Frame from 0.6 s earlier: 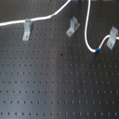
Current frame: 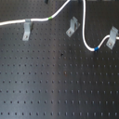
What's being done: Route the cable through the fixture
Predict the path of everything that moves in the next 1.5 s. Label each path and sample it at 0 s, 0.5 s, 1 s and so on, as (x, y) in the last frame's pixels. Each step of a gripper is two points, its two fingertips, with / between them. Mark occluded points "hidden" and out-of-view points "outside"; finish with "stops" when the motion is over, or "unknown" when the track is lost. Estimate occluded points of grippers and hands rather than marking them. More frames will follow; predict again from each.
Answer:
white cable with colored bands: (63, 23) (61, 22) stops
robot gripper: outside (70, 4)/(73, 3) (68, 10)/(71, 9) (65, 12)/(68, 11)

